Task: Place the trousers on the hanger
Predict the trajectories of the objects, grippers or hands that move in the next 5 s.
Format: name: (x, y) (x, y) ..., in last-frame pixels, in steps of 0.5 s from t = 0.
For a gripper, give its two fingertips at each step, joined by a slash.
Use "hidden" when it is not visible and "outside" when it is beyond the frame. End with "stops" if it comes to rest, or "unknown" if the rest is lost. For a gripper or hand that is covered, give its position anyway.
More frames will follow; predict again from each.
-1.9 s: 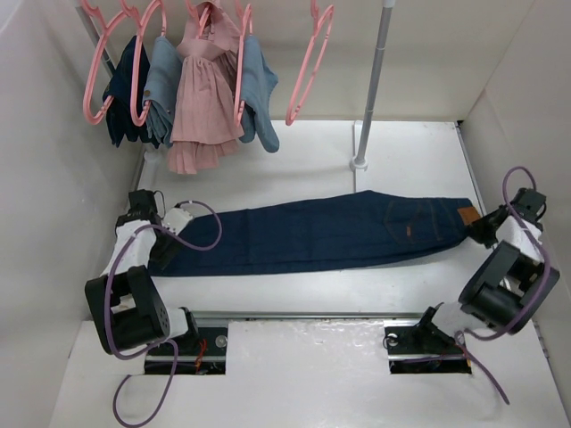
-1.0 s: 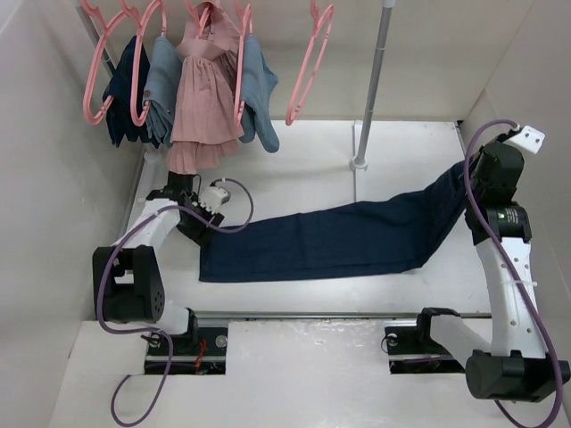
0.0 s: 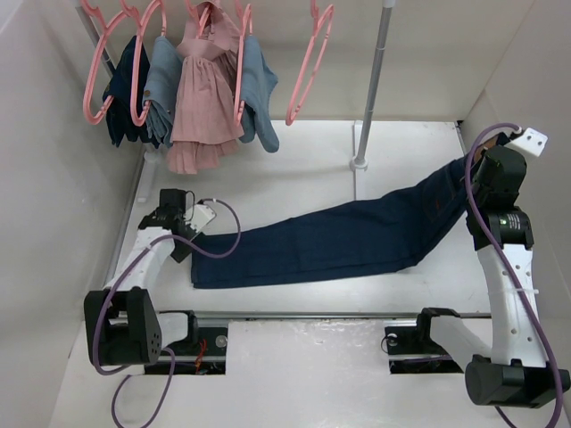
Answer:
dark blue denim trousers: (346, 235) (346, 234) (321, 232) (298, 240) (287, 243) (282, 242) (283, 245) (284, 246) (284, 246) (284, 246) (310, 241)
robot's left gripper: (160, 237)/(176, 254) (181, 218)/(197, 232) (197, 237)/(212, 249) (195, 248)/(205, 256) (193, 240)/(208, 250) (177, 238)/(188, 241) (176, 245)/(190, 248) (176, 213)/(201, 226) (184, 216)/(209, 233) (184, 240)/(205, 253) (198, 230)/(219, 248)
robot's right gripper: (483, 168)/(484, 168) (497, 158)/(499, 159) (359, 156)/(361, 155) (286, 198)/(288, 197) (264, 205)/(265, 205) (236, 222)/(237, 221) (209, 271)/(223, 255) (222, 279)/(239, 250) (329, 227)/(355, 229) (339, 232)/(359, 237) (375, 229)/(377, 230)

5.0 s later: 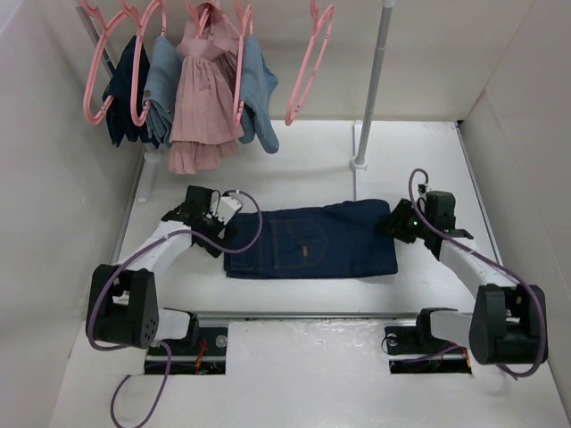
pink plastic hanger: (310, 61) (310, 61) (309, 61) (306, 57) (307, 55) (306, 50) (308, 95) (311, 218) (318, 232) (322, 237) (323, 238)
robot's left gripper: (197, 229)/(219, 248) (173, 186)/(201, 215) (178, 174)/(215, 202) (179, 180)/(216, 208) (180, 185)/(217, 211) (179, 187)/(215, 213) (201, 192)/(228, 212) (248, 211)/(269, 230) (269, 217)/(292, 231) (272, 222)/(291, 230) (266, 225)/(285, 231)
robot's right gripper: (375, 225)/(383, 230) (393, 140)/(427, 141) (288, 57)/(316, 51) (286, 50)/(309, 55) (282, 60)/(290, 65) (276, 71)/(279, 72) (288, 143)/(291, 143) (304, 252)/(307, 252) (313, 270)/(316, 270) stops

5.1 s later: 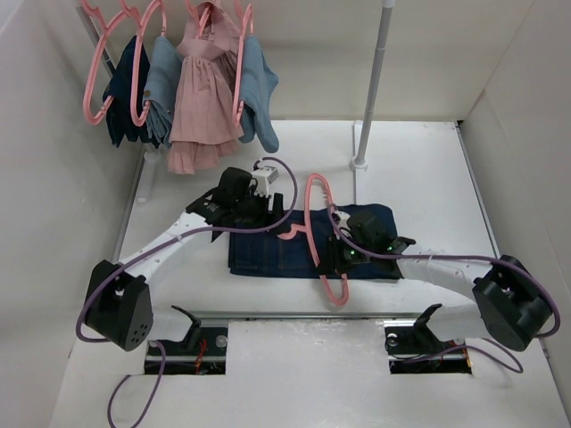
dark blue denim trousers: (315, 243) (315, 243) (315, 243) (314, 242) (304, 242) (290, 241) (289, 240) (289, 239) (287, 239) stops
pink plastic hanger: (323, 238) (321, 239) (320, 237) (321, 235) (322, 233) (318, 232) (311, 235) (312, 234) (313, 232) stops
robot's left gripper: (272, 224)/(288, 228) (282, 226)/(284, 227) (281, 224)/(283, 224) (282, 220)/(284, 221) (285, 220)/(287, 221) (284, 218)/(286, 219) (285, 210)/(287, 211) (288, 210)/(290, 211) (295, 205)/(297, 206) (304, 199)/(306, 200) (301, 199)/(303, 200)
robot's right gripper: (315, 273)/(318, 272) (306, 270)/(326, 267) (390, 208)/(413, 224) (384, 241)/(393, 248) (340, 219)/(340, 219) (306, 237)/(308, 237) (298, 214)/(318, 210) (340, 215)/(340, 215) (304, 217)/(304, 217) (300, 218)/(300, 218) (310, 242)/(310, 242)

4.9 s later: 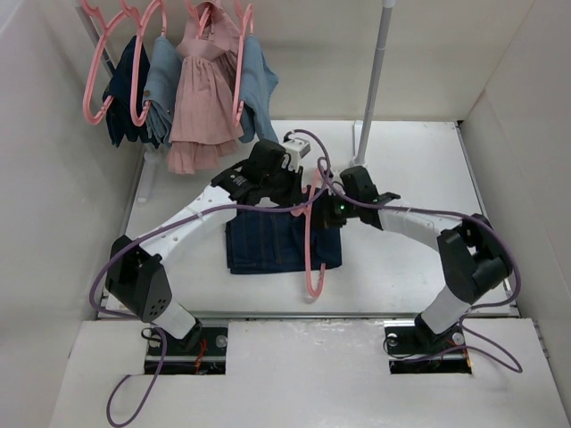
dark blue denim trousers: (285, 236) (286, 234) (286, 234) (286, 234) (290, 233) (293, 233) (293, 233) (295, 231) (300, 225) (294, 223) (304, 217)
pink plastic hanger: (314, 230) (316, 229) (317, 228) (318, 227) (329, 223) (340, 223) (343, 223) (348, 223) (354, 227) (349, 233) (350, 218)
robot's left gripper: (301, 199)/(303, 200) (303, 197)/(305, 198) (302, 196)/(304, 197) (300, 196)/(306, 198) (285, 184)/(308, 198) (296, 226)/(318, 238) (310, 217)/(324, 224) (323, 218)/(324, 219) (309, 196)/(310, 197) (289, 193)/(290, 194) (259, 219)/(260, 220)
robot's right gripper: (309, 228)/(309, 228) (307, 258)/(308, 258) (316, 237)/(332, 236) (302, 237)/(306, 237) (322, 227)/(324, 228) (330, 229)/(331, 230) (334, 229)/(335, 231) (346, 227)/(346, 229) (352, 235)/(352, 236) (345, 239)/(346, 240) (354, 223)/(355, 223)

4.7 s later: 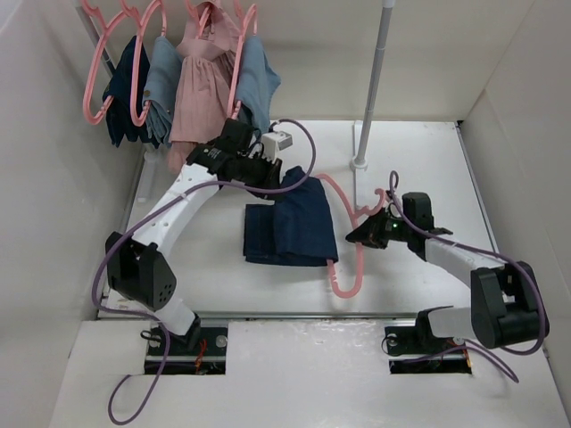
dark blue denim trousers: (293, 222) (312, 212) (334, 192) (313, 153) (311, 131) (310, 125) (306, 151) (312, 123) (301, 108) (314, 115) (299, 112)
pink plastic hanger: (348, 232) (352, 207) (357, 177) (344, 135) (334, 111) (330, 97) (325, 96) (320, 65) (311, 48) (312, 53) (308, 52)
robot's left gripper: (281, 197)/(283, 197) (261, 220)/(262, 221) (258, 204)/(274, 214) (268, 179)/(285, 208) (331, 156)/(350, 183) (331, 168)/(334, 170) (334, 154)/(337, 154) (339, 114)/(341, 112) (330, 75)/(332, 73) (331, 95)/(332, 92) (307, 102)/(323, 91)
robot's right gripper: (347, 237)/(348, 238) (356, 214)/(357, 215) (351, 181)/(353, 182) (341, 137)/(343, 137) (324, 123)/(326, 123) (317, 115)/(319, 115) (306, 99)/(314, 102) (324, 95)/(340, 104) (367, 113)/(383, 119) (366, 120)/(384, 127) (369, 136)/(389, 140)

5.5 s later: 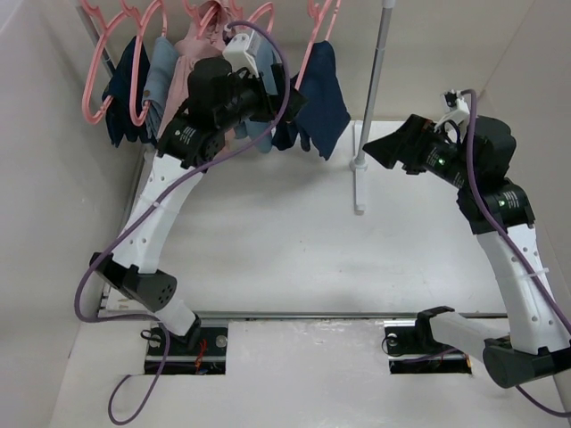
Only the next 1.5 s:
robot's left gripper: (273, 96)/(306, 99) (161, 152)/(207, 153) (92, 223)/(131, 198) (105, 240)/(136, 211)
robot's right gripper: (365, 144)/(386, 148) (376, 172)/(402, 180) (395, 167)/(423, 178) (400, 165)/(428, 177)

